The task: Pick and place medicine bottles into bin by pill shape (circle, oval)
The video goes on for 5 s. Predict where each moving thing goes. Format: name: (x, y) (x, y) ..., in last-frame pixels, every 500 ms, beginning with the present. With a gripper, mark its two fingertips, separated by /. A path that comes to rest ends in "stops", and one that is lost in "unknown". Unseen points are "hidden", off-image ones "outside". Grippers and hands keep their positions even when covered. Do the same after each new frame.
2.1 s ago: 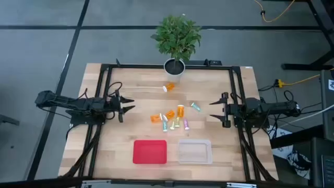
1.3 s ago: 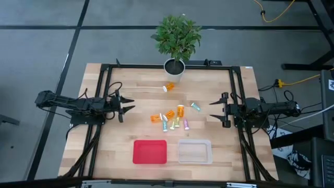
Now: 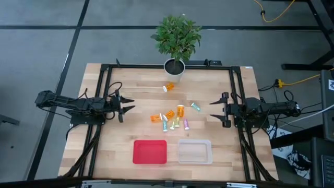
robot's left gripper: (135, 101)/(135, 106) (135, 101)/(135, 106) (135, 101)/(135, 106) (135, 101)/(135, 106) (135, 101)/(135, 106) (135, 101)/(135, 106) (133, 94)/(134, 98) (134, 83)/(136, 86) (146, 82)/(148, 85) (146, 78)/(148, 81) (147, 76)/(149, 78)
robot's right gripper: (210, 115)/(210, 104) (213, 115)/(211, 104) (216, 112)/(212, 103) (214, 98)/(216, 90) (214, 97)/(216, 89) (214, 97)/(216, 89) (214, 90)/(218, 83) (207, 77)/(214, 71) (195, 79)/(200, 72) stops

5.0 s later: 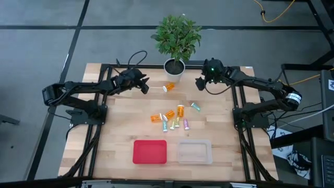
robot's left gripper: (147, 76)/(149, 78) (152, 86)/(154, 89) (149, 87)/(151, 91) (148, 89)/(151, 94) (150, 94)/(152, 99) (150, 96)/(152, 101) (150, 96)/(152, 101) (150, 96)/(152, 101) (150, 96)/(152, 101) (151, 102)/(153, 106) (157, 110)/(158, 115)
robot's right gripper: (195, 79)/(201, 74) (195, 85)/(200, 79) (193, 90)/(198, 83) (193, 90)/(197, 83) (192, 90)/(197, 85) (192, 90)/(197, 84) (192, 90)/(197, 84) (194, 94)/(197, 86) (192, 92)/(196, 85) (193, 93)/(197, 87) (194, 94)/(199, 88)

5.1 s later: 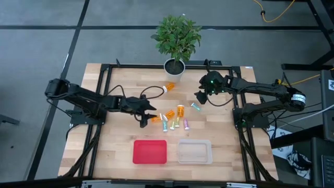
orange pill bottle with white cap: (157, 118) (157, 118) (157, 118) (157, 118) (157, 118) (156, 119) (154, 131) (149, 148) (146, 153) stops
robot's left gripper: (156, 110)/(157, 116) (155, 114)/(156, 122) (155, 115)/(156, 122) (155, 114)/(156, 122) (154, 115)/(155, 121) (156, 115)/(156, 120) (153, 131)/(151, 137) (149, 139)/(147, 146) (151, 136)/(149, 144) (155, 109)/(157, 117) (155, 107)/(158, 115)
robot's right gripper: (194, 94)/(199, 88) (194, 94)/(199, 88) (194, 94)/(199, 88) (194, 94)/(199, 88) (194, 94)/(199, 88) (194, 94)/(199, 88) (195, 94)/(199, 89) (195, 95)/(200, 89) (195, 95)/(200, 89) (196, 96)/(201, 91) (198, 106)/(203, 100)

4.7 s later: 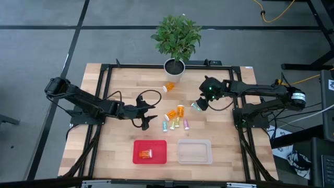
small teal bottle: (196, 107) (196, 107) (196, 107) (196, 106) (195, 106) (193, 116) (195, 134) (198, 142) (198, 147) (198, 149) hidden
robot's left gripper: (155, 107)/(157, 115) (155, 107)/(158, 115) (155, 107)/(158, 115) (153, 100)/(157, 107) stops
robot's right gripper: (196, 102)/(200, 96) (196, 108)/(201, 102) (194, 110)/(198, 104) (194, 109)/(198, 104) (195, 108)/(197, 105) (187, 117)/(188, 114) (194, 140)/(194, 137) (199, 148)/(199, 144) (199, 148)/(199, 144) (197, 148)/(197, 143) (182, 136)/(181, 130)

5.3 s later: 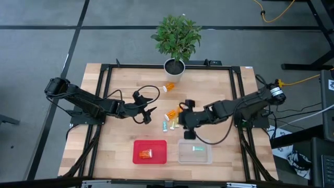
robot's right gripper: (178, 122)/(178, 116) (186, 102)/(188, 98) (188, 104)/(188, 99) (190, 106)/(191, 101) (187, 116)/(189, 113) (186, 119)/(188, 116) (183, 120)/(188, 115) (184, 124)/(188, 120) (187, 121)/(191, 117) (190, 120)/(192, 118) (188, 118)/(189, 115)

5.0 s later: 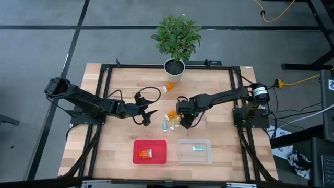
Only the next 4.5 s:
robot's right gripper: (188, 118)/(190, 115) (191, 128)/(192, 124) (196, 146)/(196, 141) (193, 146)/(193, 142) (192, 148)/(193, 140) (189, 142)/(189, 134) (182, 124)/(184, 117) (173, 119)/(177, 114) (177, 122)/(182, 118) (177, 122)/(181, 118)

